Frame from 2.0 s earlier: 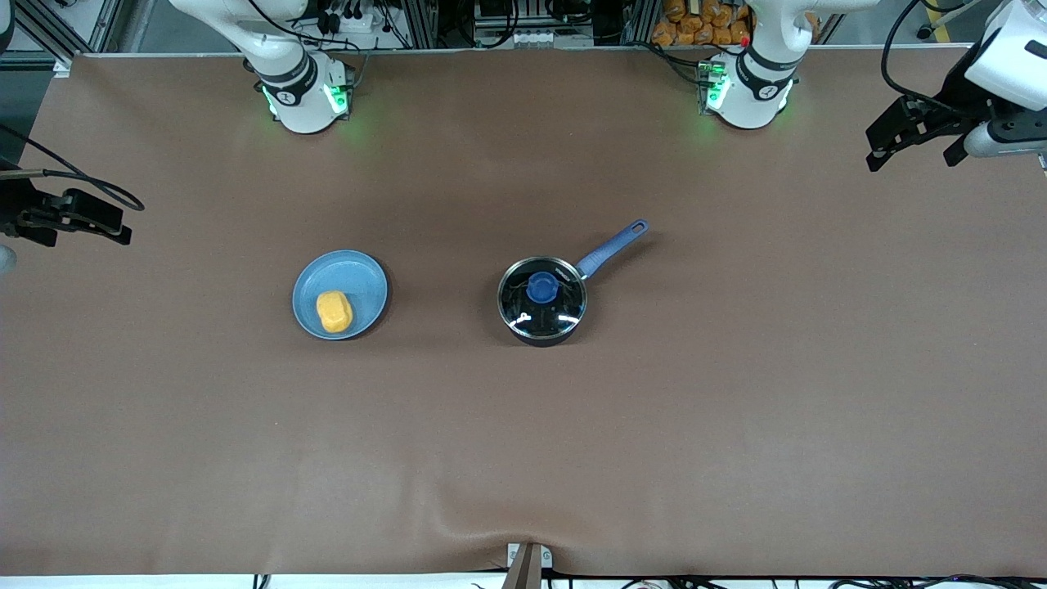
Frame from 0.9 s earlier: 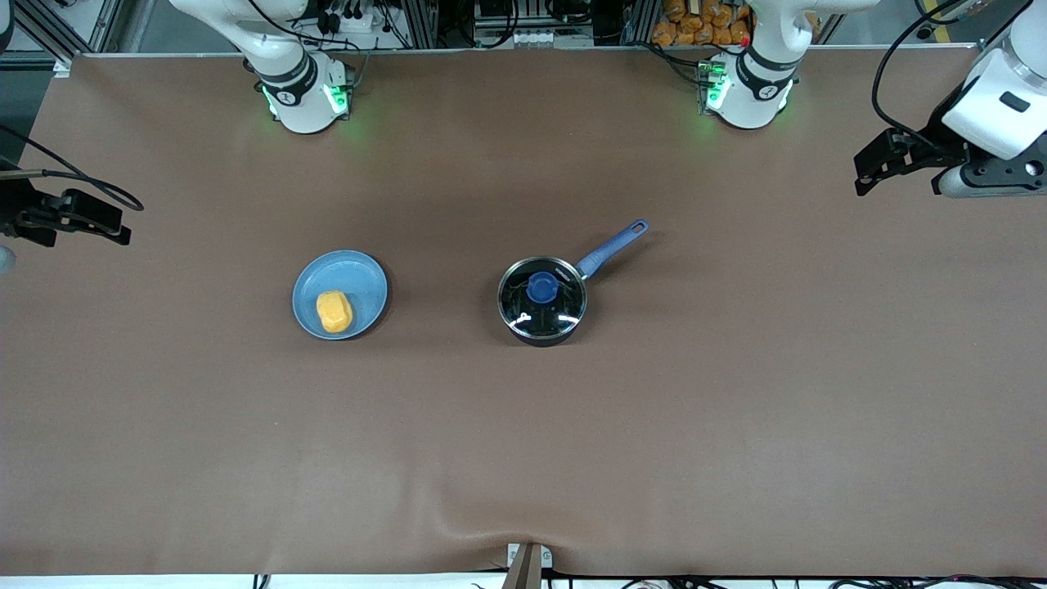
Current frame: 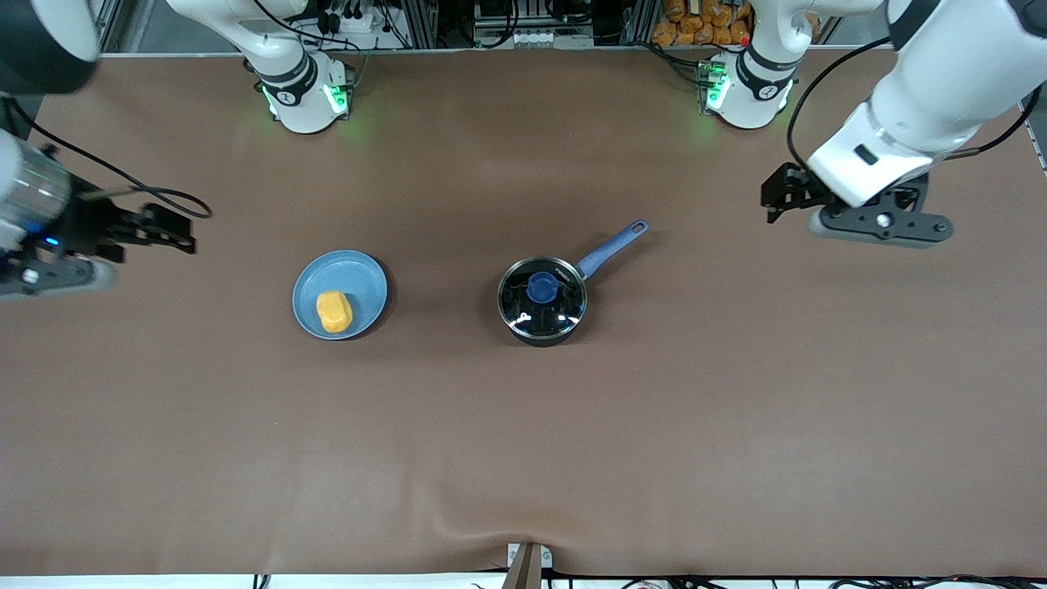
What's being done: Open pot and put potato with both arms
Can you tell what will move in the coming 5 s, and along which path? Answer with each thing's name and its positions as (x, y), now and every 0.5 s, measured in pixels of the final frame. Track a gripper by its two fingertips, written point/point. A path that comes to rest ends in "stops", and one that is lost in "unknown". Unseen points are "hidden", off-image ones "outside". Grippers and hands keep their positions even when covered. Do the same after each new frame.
yellow potato: (334, 311) (334, 311) (334, 311) (334, 311) (334, 311) (335, 313) (336, 316) (337, 318) (361, 313) (405, 302) (450, 286)
glass lid with blue knob: (542, 298) (542, 298) (542, 298) (542, 298) (542, 298) (542, 298) (542, 298) (542, 298) (542, 298) (544, 296) (627, 307)
robot's left gripper: (771, 218)/(839, 227) (716, 229)/(779, 243) (640, 235)/(697, 252) (560, 246)/(612, 259) (533, 267)/(583, 275) (517, 280)/(564, 285) (518, 279)/(565, 284) (522, 278)/(567, 283) (530, 280)/(559, 283) (527, 280)/(557, 283) (607, 279)/(641, 280)
robot's right gripper: (126, 256)/(192, 248) (225, 306)/(281, 294) (283, 304)/(332, 290) (299, 301)/(345, 287) (308, 306)/(350, 293) (316, 314)/(356, 302) (321, 314)/(356, 304) (325, 314)/(351, 306) (338, 315)/(365, 308) (395, 294)/(424, 288) (430, 281)/(458, 276)

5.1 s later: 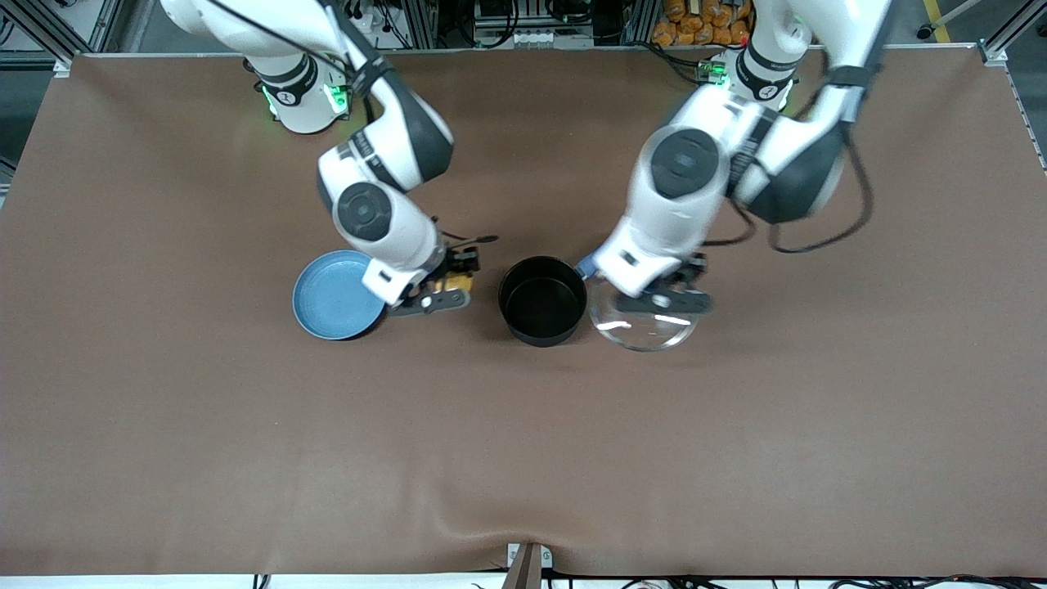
yellow potato: (455, 283) (524, 256) (547, 281) (552, 288) (555, 295) hidden (556, 296) stops
glass lid with blue knob: (643, 309) (754, 330) (777, 342) stops
robot's left gripper: (625, 284)/(660, 284) (753, 318)/(786, 318) (775, 329)/(804, 331) (774, 330)/(803, 333) (781, 316)/(833, 326) (832, 274)/(899, 286) (866, 215)/(941, 226) (868, 185)/(942, 195) (877, 186)/(949, 193) stops
robot's right gripper: (438, 278)/(466, 273) (511, 252)/(540, 244) (532, 280)/(559, 272) (536, 292)/(562, 284) (542, 295)/(567, 286) (537, 307)/(579, 294) (492, 312)/(541, 302) (343, 313)/(401, 308) (199, 273)/(263, 269) (84, 246)/(151, 243) (52, 243)/(119, 240)

